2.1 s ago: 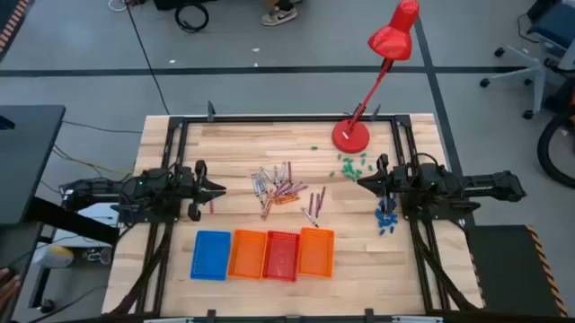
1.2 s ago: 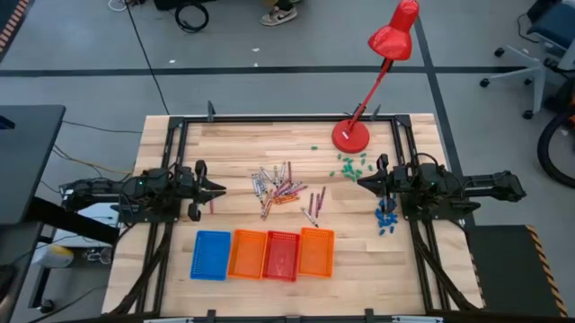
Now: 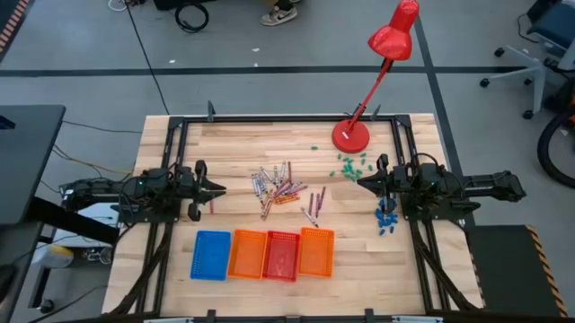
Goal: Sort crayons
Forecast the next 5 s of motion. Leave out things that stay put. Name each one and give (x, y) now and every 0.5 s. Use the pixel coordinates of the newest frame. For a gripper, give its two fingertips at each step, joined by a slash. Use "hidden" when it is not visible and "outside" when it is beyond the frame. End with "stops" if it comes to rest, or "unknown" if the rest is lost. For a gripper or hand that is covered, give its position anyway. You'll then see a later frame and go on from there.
robot's left gripper: (226, 189)/(226, 193) (226, 189)/(226, 193) (226, 189)/(226, 193) (226, 189)/(226, 193) (222, 184)/(222, 188) (221, 183)/(221, 187) (221, 173)/(221, 176) (231, 175)/(232, 178) (236, 176)/(237, 180) (238, 168)/(241, 177) (243, 168)/(246, 177)
robot's right gripper: (357, 182)/(357, 181) (357, 182)/(357, 181) (357, 182)/(357, 181) (357, 182)/(357, 181) (359, 179)/(359, 178) (368, 172)/(368, 171) (366, 169)/(366, 168) (347, 165)/(347, 165) (319, 166)/(319, 166) (297, 171)/(299, 166) (302, 172)/(305, 164)

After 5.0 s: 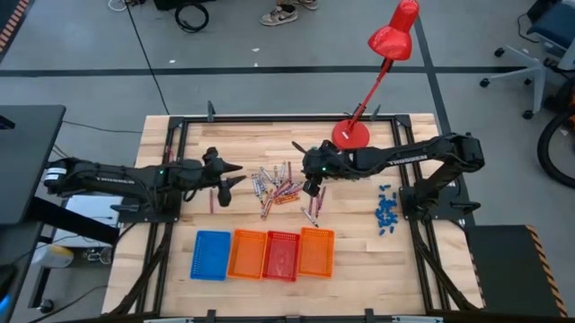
orange plastic basket: (316, 252) (316, 252) (316, 252) (321, 247) (327, 240) (327, 241) (329, 248) stops
robot's right gripper: (302, 172)/(305, 164) (301, 184)/(303, 176) (288, 204)/(289, 196) (288, 207)/(287, 200) (288, 204)/(287, 197) (315, 207)/(315, 200) (326, 226)/(326, 219) (323, 203)/(321, 197) (326, 201)/(323, 195) stops

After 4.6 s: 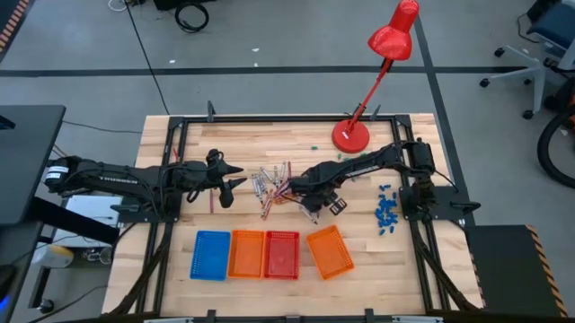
robot's right gripper: (325, 199)/(320, 194) (326, 200)/(321, 195) (326, 199)/(324, 197) (326, 199)/(325, 199) (323, 197)/(322, 197) (321, 200)/(321, 200) (323, 226)/(324, 225) (333, 251)/(334, 250) (332, 252)/(335, 248) (321, 227)/(324, 223) (312, 213)/(314, 209)

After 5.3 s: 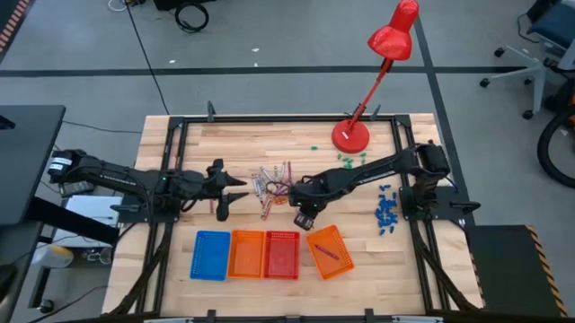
pink crayon: hidden hidden hidden hidden (318, 205) (319, 205) (318, 208) (323, 223) (327, 238) (330, 248) (330, 248)
robot's right gripper: (306, 211)/(309, 207) (309, 200)/(312, 196) (308, 200)/(311, 197) (309, 203)/(312, 199) (312, 202)/(312, 202) (312, 201)/(312, 201) (309, 205)/(310, 205) (319, 239)/(320, 237) (324, 253)/(326, 250) (310, 221)/(312, 219) (295, 200)/(296, 196)

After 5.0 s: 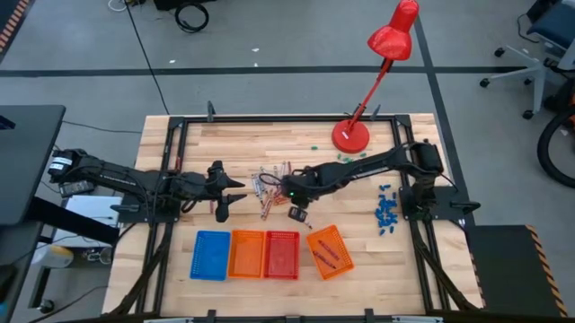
purple crayon: hidden hidden hidden (309, 205) (311, 204) (314, 206) (315, 211) (324, 234) (332, 248) stops
robot's right gripper: (295, 200)/(296, 196) (300, 201)/(304, 195) (302, 201)/(306, 195) (305, 206)/(309, 200) (306, 207)/(307, 205) (310, 204)/(310, 203) (308, 208)/(308, 207) (321, 239)/(321, 238) (327, 246)/(329, 242) (305, 219)/(308, 215) (301, 219)/(303, 215)

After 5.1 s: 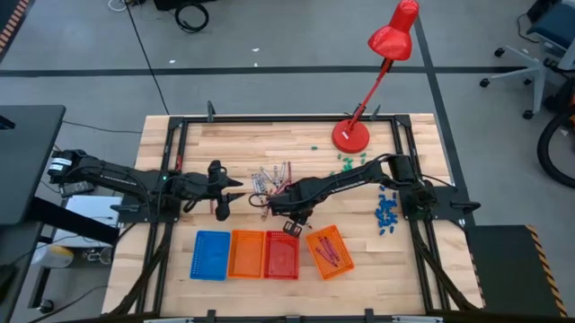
white-wrapped crayon: (304, 219) (304, 219) (305, 219) (307, 220) (308, 219) hidden hidden hidden hidden hidden (291, 255)
robot's left gripper: (244, 185)/(245, 194) (244, 185)/(245, 194) (243, 185)/(245, 194) (243, 185)/(245, 194) (243, 185)/(245, 194) (243, 185)/(245, 194) (243, 185)/(245, 194) (243, 185)/(245, 194) (243, 185)/(245, 194) (232, 186)/(235, 193) (219, 186)/(224, 190)
robot's right gripper: (300, 219)/(302, 215) (297, 218)/(300, 211) (301, 220)/(304, 213) (305, 220)/(308, 214) (307, 216)/(308, 215) (303, 210)/(304, 209) (277, 226)/(277, 225) (277, 254)/(276, 253) (281, 252)/(278, 250) (287, 242)/(282, 236) (291, 187)/(292, 178)

